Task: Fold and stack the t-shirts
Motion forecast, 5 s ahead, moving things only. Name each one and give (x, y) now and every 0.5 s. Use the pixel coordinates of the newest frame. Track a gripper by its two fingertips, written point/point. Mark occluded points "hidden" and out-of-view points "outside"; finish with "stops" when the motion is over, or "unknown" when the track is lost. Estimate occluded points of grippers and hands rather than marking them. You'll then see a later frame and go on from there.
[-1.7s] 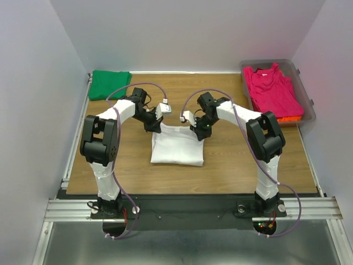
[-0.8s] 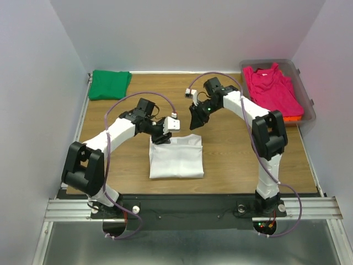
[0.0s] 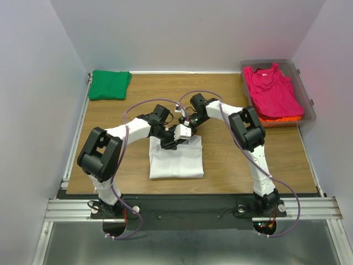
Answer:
white t-shirt: (176, 157) (176, 157) (176, 157) (176, 156) (175, 155) (177, 148) (177, 141) (177, 134) (178, 134) (179, 132) (179, 125)
robot's left gripper: (177, 145)/(177, 149) (177, 144)/(177, 149) (177, 147)/(177, 147) (177, 139)/(177, 139) (175, 135)/(175, 135) (169, 122)/(169, 125) (167, 138)/(168, 139) (158, 127)/(159, 127) (172, 129)/(173, 129) (169, 144)/(170, 144) (162, 129)/(163, 129)
robot's right gripper: (179, 143)/(179, 142) (179, 145)/(180, 145) (179, 145)/(180, 145) (179, 146)/(180, 146) (179, 146)/(180, 146) (188, 123)/(192, 120) (190, 133)/(192, 132) (192, 125)/(195, 125) (184, 131)/(186, 131) (189, 147)/(191, 147) (186, 133)/(188, 133)

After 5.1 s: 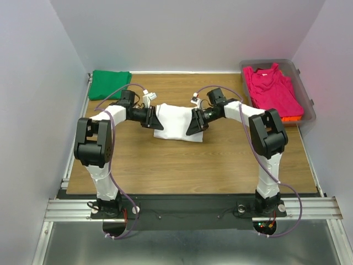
white t-shirt: (179, 123) (176, 124) (174, 125) (173, 123) (173, 122) (174, 122) (171, 122) (168, 123) (160, 113) (151, 99) (138, 84)
robot's left gripper: (163, 128)/(163, 128) (156, 138)/(157, 138) (126, 112)/(134, 112) (123, 120)/(131, 119) (124, 133)/(134, 128) (137, 132)/(146, 124) (150, 129)/(157, 121) (150, 123)/(155, 117) (150, 113)/(150, 113) (141, 89)/(141, 89) (127, 73)/(127, 73)
robot's right gripper: (186, 134)/(188, 134) (193, 136)/(194, 136) (173, 127)/(176, 122) (160, 146)/(163, 140) (161, 141)/(161, 141) (157, 133)/(157, 133) (154, 131)/(154, 131) (150, 129)/(150, 129) (151, 129)/(156, 123) (190, 107)/(202, 100) (193, 114)/(206, 105)

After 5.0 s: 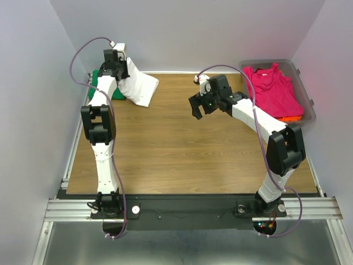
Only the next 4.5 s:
white t-shirt: (138, 84) (126, 81) (125, 74) (122, 70) (116, 76) (112, 81) (108, 83) stops
robot's left gripper: (126, 73)/(126, 73) (119, 67)/(119, 67) (120, 64)/(120, 64) (117, 56)/(117, 56) (107, 61)/(107, 61) (101, 70)/(101, 70) (85, 68)/(97, 71) (79, 66)/(84, 67) (88, 88)/(103, 90) (123, 102)/(139, 109)
robot's right gripper: (193, 114)/(206, 105) (194, 116)/(207, 107) (194, 117)/(207, 108) (194, 117)/(207, 108) (194, 117)/(207, 108) (193, 116)/(206, 107) (193, 118)/(206, 109) (192, 118)/(205, 110) (199, 119)/(212, 112) (226, 119)/(241, 115)

